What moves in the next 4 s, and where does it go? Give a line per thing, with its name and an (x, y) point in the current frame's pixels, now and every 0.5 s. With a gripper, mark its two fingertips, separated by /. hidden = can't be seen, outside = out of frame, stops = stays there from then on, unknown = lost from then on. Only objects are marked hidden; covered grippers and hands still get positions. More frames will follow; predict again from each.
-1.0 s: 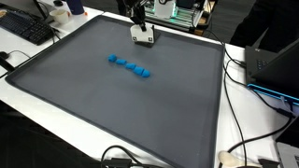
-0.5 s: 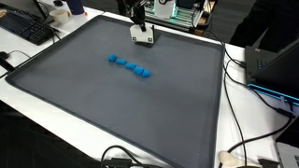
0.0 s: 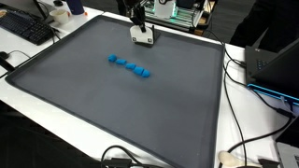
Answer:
gripper: (145, 31)/(145, 32) (145, 32)/(144, 32) (145, 32)/(145, 33) (147, 32)/(145, 36) (147, 26)/(143, 35) (147, 20)/(143, 29) (138, 11)/(137, 20) (127, 8)/(135, 17) (122, 14)/(138, 21)

